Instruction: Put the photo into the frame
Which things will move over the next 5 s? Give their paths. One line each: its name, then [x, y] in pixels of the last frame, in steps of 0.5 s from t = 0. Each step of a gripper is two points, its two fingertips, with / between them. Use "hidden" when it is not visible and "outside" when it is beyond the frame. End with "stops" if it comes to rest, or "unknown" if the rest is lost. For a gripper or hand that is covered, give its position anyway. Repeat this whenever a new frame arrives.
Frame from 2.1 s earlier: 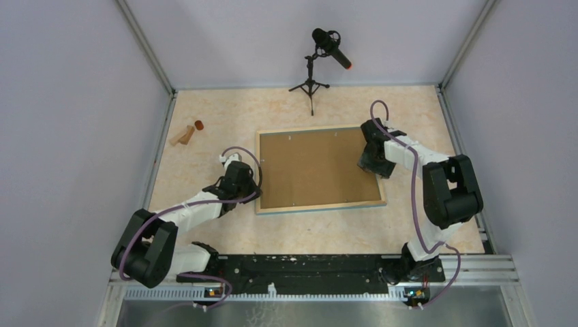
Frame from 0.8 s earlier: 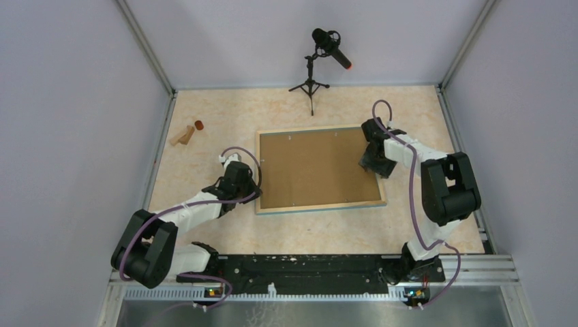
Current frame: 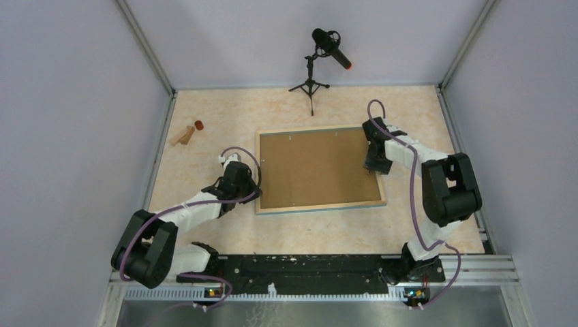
blue-edged wooden picture frame with photo: [319, 170] [319, 170] [319, 170] [319, 170] [319, 170] [316, 168] [306, 172] [304, 173] [304, 173] [307, 173] [309, 176]
robot's left gripper: [258, 193]/[261, 192] [258, 193]/[261, 192] [258, 193]/[261, 192] [258, 193]/[261, 192] [258, 193]/[261, 192] [256, 189]/[259, 187] [239, 170]/[258, 161] [258, 220]/[276, 205] [288, 232]/[302, 212] [291, 210]/[299, 197] [267, 195]/[275, 188]
robot's right gripper: [371, 170]/[380, 173] [365, 170]/[380, 174] [371, 172]/[379, 174] [373, 172]/[379, 173] [375, 173]/[379, 173] [377, 177]/[377, 177] [355, 195]/[366, 200] [342, 158]/[368, 152] [338, 139]/[356, 132] [343, 143]/[353, 141] [348, 176]/[363, 177]

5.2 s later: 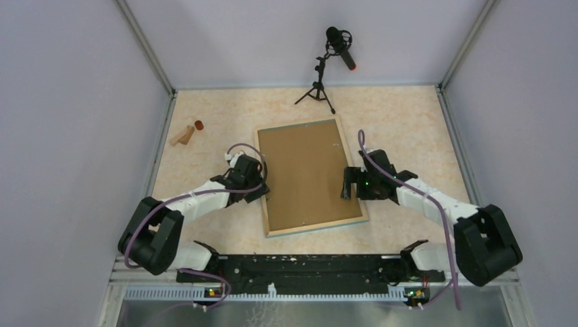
robot's right gripper: [342, 195]/[365, 195] [348, 179]/[372, 185] [345, 178]/[364, 185] [347, 182]/[363, 192] [349, 184]/[360, 190] [346, 187]/[360, 192] [353, 190]/[360, 191] [351, 190]/[363, 190] [335, 156]/[350, 157] [336, 149]/[349, 149] [337, 143]/[347, 144]

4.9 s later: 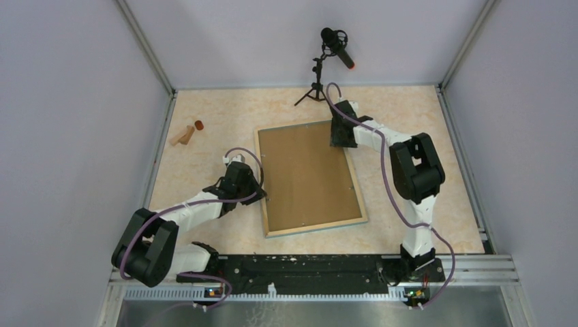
blue-edged wooden picture frame with photo: [309, 177] [309, 177] [309, 177] [309, 177] [305, 184] [304, 186] [299, 181] [293, 173] [286, 166] [291, 155] [304, 140]
robot's left gripper: [261, 196]/[264, 194] [261, 196]/[264, 194] [261, 196]/[264, 194] [262, 196]/[265, 194] [253, 202]/[264, 197] [215, 176]/[234, 170] [186, 177]/[207, 171] [182, 178]/[203, 171] [176, 178]/[198, 170] [178, 178]/[199, 170] [244, 178]/[260, 172]
robot's right gripper: [336, 145]/[347, 145] [341, 141]/[347, 142] [342, 141]/[345, 142] [342, 151]/[360, 150] [303, 198]/[325, 200] [271, 213]/[286, 215] [260, 222]/[269, 222] [264, 222]/[265, 221] [262, 210]/[263, 210] [285, 162]/[286, 162] [326, 144]/[326, 144]

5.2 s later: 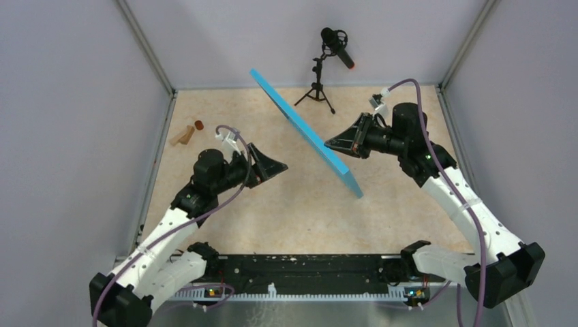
blue-edged wooden picture frame with photo: [308, 136] [308, 138] [309, 141] [304, 145] [282, 157] [274, 158] [265, 151] [246, 163] [228, 180] [218, 192] [214, 198]
robot's left gripper: [275, 173]/[286, 166] [307, 144]/[317, 132] [309, 154]/[316, 144] [294, 161]/[297, 157] [274, 171]/[278, 166] [266, 171]/[270, 165] [243, 139]/[255, 127] [234, 131]/[246, 124] [237, 135]/[251, 128] [237, 137]/[254, 131] [240, 139]/[258, 133]
robot's right gripper: [328, 143]/[328, 143] [328, 140]/[329, 141] [330, 142]/[331, 142] [321, 171]/[338, 164] [289, 214]/[306, 188] [297, 198]/[302, 193] [305, 174]/[310, 169] [290, 176]/[291, 173] [272, 170]/[273, 169] [268, 176]/[269, 176] [265, 178]/[267, 179]

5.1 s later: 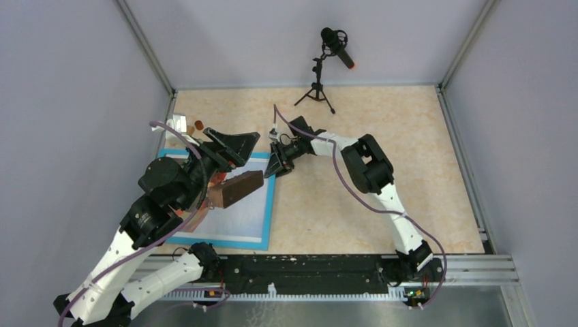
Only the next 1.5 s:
robot's left gripper: [240, 138]/[258, 133] [236, 138]/[254, 132] [217, 131]/[236, 128] [196, 134]/[213, 134]
robot's right gripper: [264, 178]/[268, 179] [276, 156]/[292, 153] [344, 148]/[370, 140] [387, 166]/[412, 157]

